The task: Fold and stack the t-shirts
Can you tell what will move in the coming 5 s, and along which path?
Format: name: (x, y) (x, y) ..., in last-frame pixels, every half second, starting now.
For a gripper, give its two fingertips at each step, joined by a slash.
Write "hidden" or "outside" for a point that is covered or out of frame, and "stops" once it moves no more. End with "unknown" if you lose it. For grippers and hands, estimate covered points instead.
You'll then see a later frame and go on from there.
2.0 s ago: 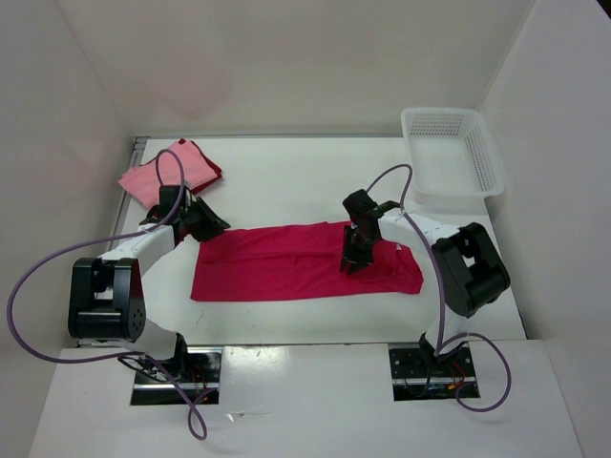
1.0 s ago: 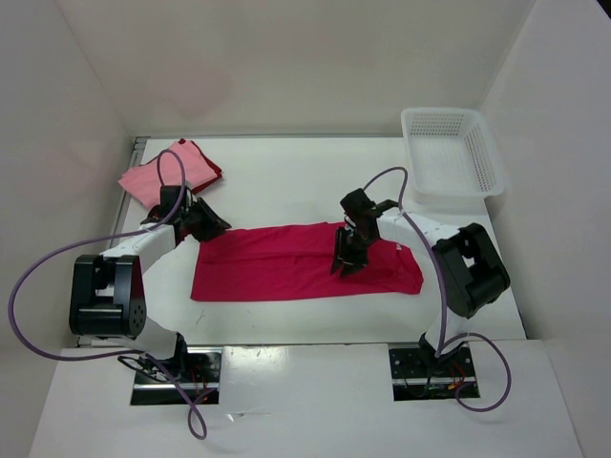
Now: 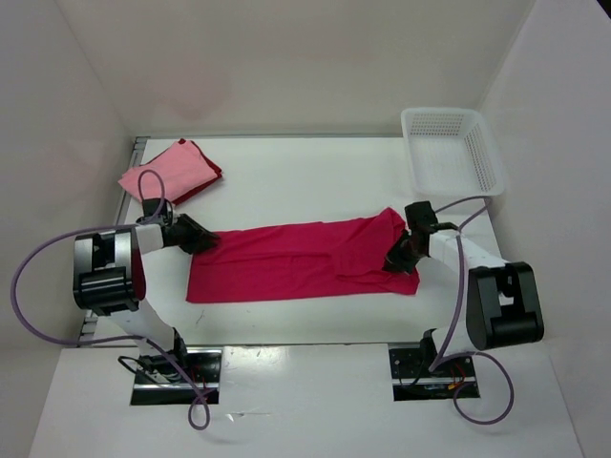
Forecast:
crimson t-shirt: (305, 260) (297, 261) (297, 261) (297, 260) (297, 260) (297, 260) (297, 260) (297, 260) (290, 253) (277, 225) (274, 218)
robot's left gripper: (215, 243)/(218, 238) (232, 221)/(237, 217) (263, 237)/(269, 234) (254, 237)/(259, 234) (246, 237)/(251, 233) (241, 224)/(246, 220) (237, 252)/(245, 245) (230, 251)/(239, 241) (232, 232)/(240, 226) (242, 249)/(252, 242) (240, 244)/(251, 237)
robot's right gripper: (382, 269)/(382, 269) (374, 214)/(381, 219) (377, 215)/(386, 221) (384, 218)/(384, 218) (390, 225)/(392, 227) (387, 213)/(396, 218) (362, 263)/(362, 263) (362, 256)/(363, 257) (348, 236)/(348, 236) (311, 162)/(311, 162) (289, 177)/(302, 180)

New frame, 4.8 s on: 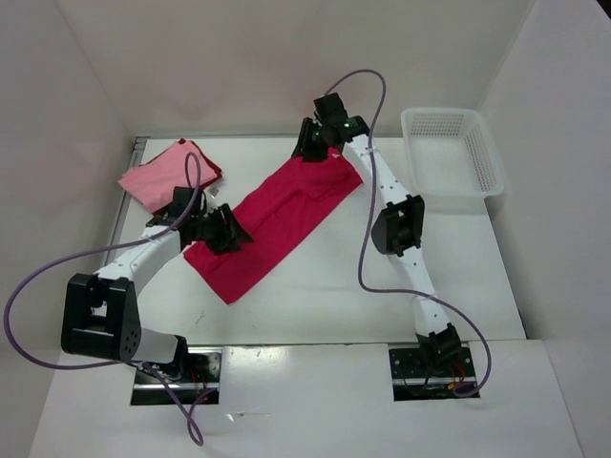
crimson t-shirt: (274, 218) (274, 218) (279, 220) (300, 233) (309, 238) (313, 236) (313, 226) (312, 225) (312, 225) (312, 225) (310, 231)
robot's left gripper: (241, 247)/(252, 240) (233, 238)/(245, 231) (235, 239)/(247, 232) (241, 230)/(253, 224) (249, 273)/(257, 270) (243, 283)/(246, 282) (249, 293)/(259, 289) (265, 296)/(277, 291) (273, 300)/(282, 298) (278, 307)/(286, 305) (280, 312)/(280, 312)
robot's right gripper: (292, 158)/(301, 161) (286, 251)/(301, 255) (278, 253)/(283, 255) (322, 267)/(322, 267) (349, 241)/(356, 244) (360, 198)/(360, 198) (335, 173)/(336, 174) (355, 213)/(361, 216) (352, 287)/(361, 294) (351, 303)/(357, 307) (351, 308)/(351, 308)

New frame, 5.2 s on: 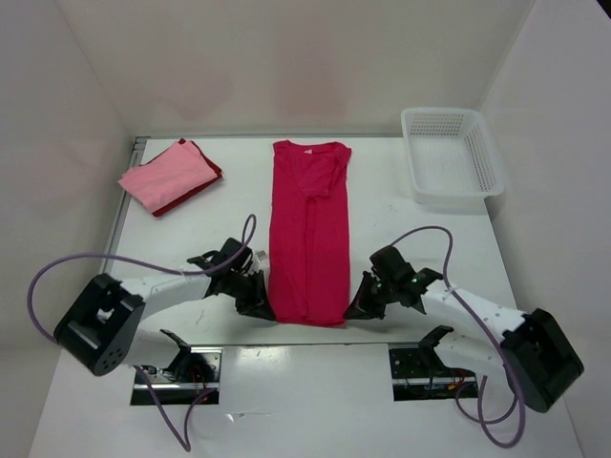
crimson t-shirt: (309, 234) (308, 230) (308, 210) (308, 208) (308, 207) (308, 208) (305, 210) (305, 210) (305, 213) (304, 219) (303, 226)
robot's left gripper: (275, 318)/(275, 318) (270, 286)/(270, 286) (272, 221)/(272, 221) (268, 206)/(275, 202) (289, 245)/(293, 242) (280, 257)/(284, 255) (270, 257)/(277, 253) (259, 265)/(266, 261) (263, 264)/(268, 262) (264, 266)/(264, 266) (256, 275)/(256, 275)
robot's right gripper: (344, 316)/(344, 316) (349, 284)/(349, 284) (348, 216)/(348, 216) (343, 207)/(348, 210) (317, 219)/(317, 219) (305, 228)/(305, 228) (299, 175)/(299, 175) (325, 252)/(330, 253) (333, 262)/(342, 266) (337, 265)/(337, 265) (343, 273)/(343, 273)

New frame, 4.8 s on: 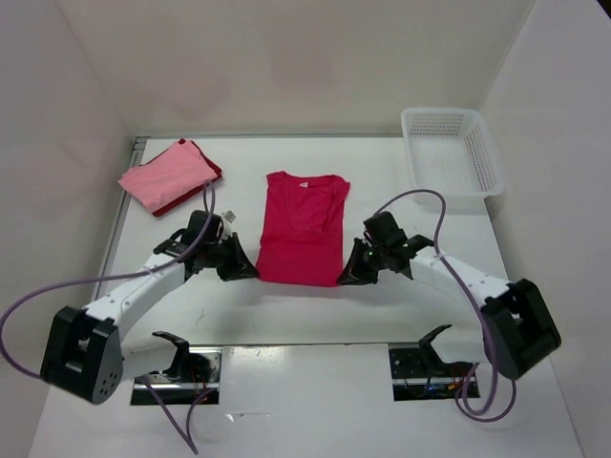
crimson t-shirt: (303, 230) (303, 221) (304, 212) (305, 210) (305, 210) (305, 211) (320, 207) (258, 169) (160, 146) (142, 172) (139, 175)
robot's left gripper: (258, 274)/(258, 274) (265, 210)/(265, 210) (264, 185)/(265, 184) (270, 191)/(277, 186) (275, 238)/(283, 232) (253, 226)/(270, 216) (287, 206)/(288, 206) (273, 134)/(273, 134) (148, 200)/(155, 175) (156, 205)/(164, 179) (259, 233)/(278, 220)
robot's right gripper: (339, 281)/(339, 281) (342, 203)/(342, 203) (333, 181)/(333, 181) (337, 184)/(337, 184) (339, 235)/(339, 235) (339, 218)/(345, 221) (340, 216)/(347, 219) (347, 227)/(354, 231) (344, 230)/(350, 234) (342, 235)/(351, 239) (335, 236)/(358, 245)

